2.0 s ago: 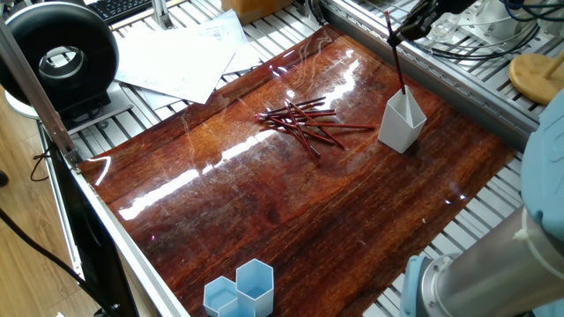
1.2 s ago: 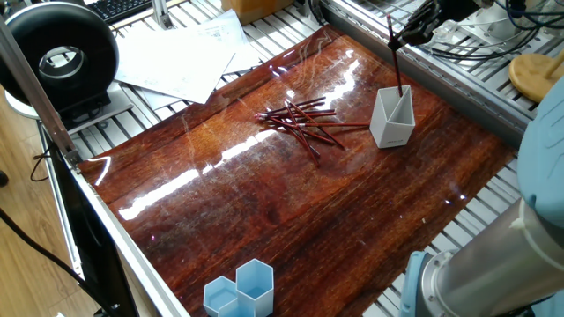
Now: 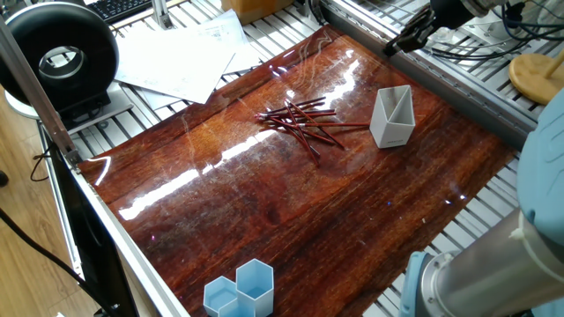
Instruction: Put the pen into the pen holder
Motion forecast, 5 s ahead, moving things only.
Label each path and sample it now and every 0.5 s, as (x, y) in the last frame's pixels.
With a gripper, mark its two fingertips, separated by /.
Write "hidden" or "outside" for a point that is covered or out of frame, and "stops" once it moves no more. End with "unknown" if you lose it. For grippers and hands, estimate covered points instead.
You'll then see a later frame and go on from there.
gripper: (385, 55)/(389, 49) (387, 58)/(391, 51) (398, 60)/(398, 59) (417, 62)/(418, 61) (425, 63)/(426, 62) (441, 71)/(441, 71) (421, 87)/(423, 78) (358, 90)/(360, 81) (359, 91)/(359, 80) (351, 90)/(351, 75) (335, 82)/(334, 67)

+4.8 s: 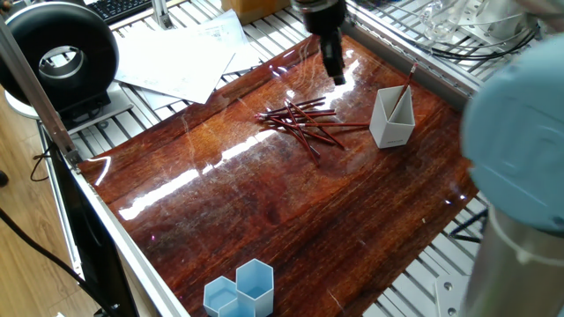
gripper: (342, 84)/(341, 69) (337, 82)/(335, 67) (338, 81)/(338, 68) (326, 87)/(327, 73) (331, 91)/(331, 77) (315, 106)/(315, 92) (316, 113)/(316, 100) (321, 117)/(320, 106) (324, 120)/(323, 109) (328, 124)/(326, 113) (330, 127)/(328, 116)

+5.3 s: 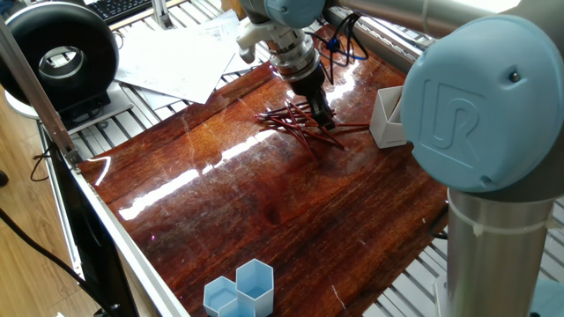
red pencil: (337, 125) (337, 125) (337, 125) (337, 125) (336, 122) (329, 108) (309, 91) (286, 88) (272, 85) (280, 72) (293, 61)
gripper: (331, 128)/(329, 118) (332, 129)/(330, 119) (332, 129)/(330, 120) (330, 127)/(330, 123) (330, 124)/(330, 122) (325, 109)/(325, 108) (300, 88)/(300, 87) (279, 88)/(279, 87) (265, 81)/(265, 80) (276, 68)/(276, 68) (292, 59)/(292, 58)

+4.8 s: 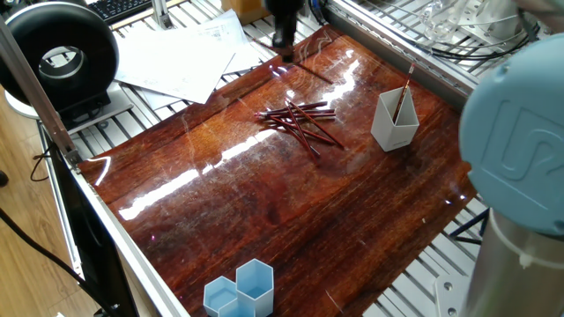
red pencil: (293, 62) (291, 59) (287, 54) (312, 38) (340, 27) (354, 27) (368, 27) (376, 31) (381, 35) (386, 37) (388, 35)
gripper: (289, 60)/(289, 59) (286, 57)/(286, 57) (283, 54)/(283, 54) (316, 29)/(316, 29) (336, 20)/(336, 20) (337, 15)/(337, 15) (364, 20)/(364, 20) (370, 29)/(370, 29) (372, 35)/(372, 34) (383, 35)/(383, 34) (391, 33)/(391, 32)

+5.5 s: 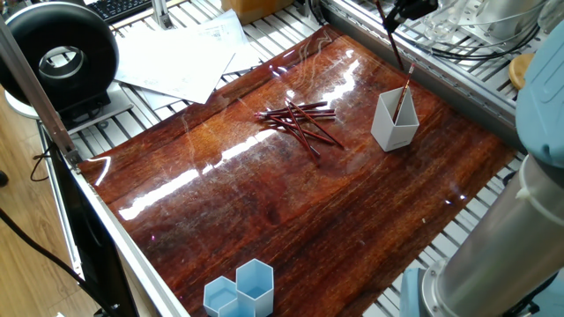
red pencil: (389, 33) (385, 34) (396, 37) (394, 36) (392, 35) (383, 33) (377, 34) (376, 41) (378, 44) stops
gripper: (387, 30)/(387, 29) (383, 31)/(383, 31) (392, 35)/(392, 34) (394, 34)/(394, 34) (388, 32)/(388, 31) (380, 26)/(380, 25) (374, 28)/(374, 28) (373, 35)/(373, 35) (375, 40)/(376, 40) stops

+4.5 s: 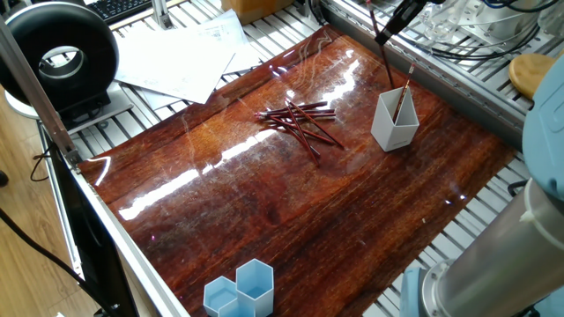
red pencil: (400, 102) (400, 102) (401, 102) (404, 104) (409, 107) (410, 107) stops
red pencil: (381, 45) (382, 46) (383, 47) (384, 49) (389, 49) (391, 50) (390, 50) (393, 51) (394, 52) (393, 56) (390, 61)
white pen holder: (395, 119) (395, 119) (395, 119) (398, 122) (402, 124) stops
gripper: (379, 42)/(379, 42) (379, 41)/(379, 41) (380, 43)/(380, 42) (384, 47)/(384, 47) (386, 48)/(387, 48) (388, 47)/(388, 47) (387, 49)/(387, 49) (389, 49)/(389, 49) (391, 48)/(391, 48) (389, 53)/(389, 53) (387, 57)/(388, 57)

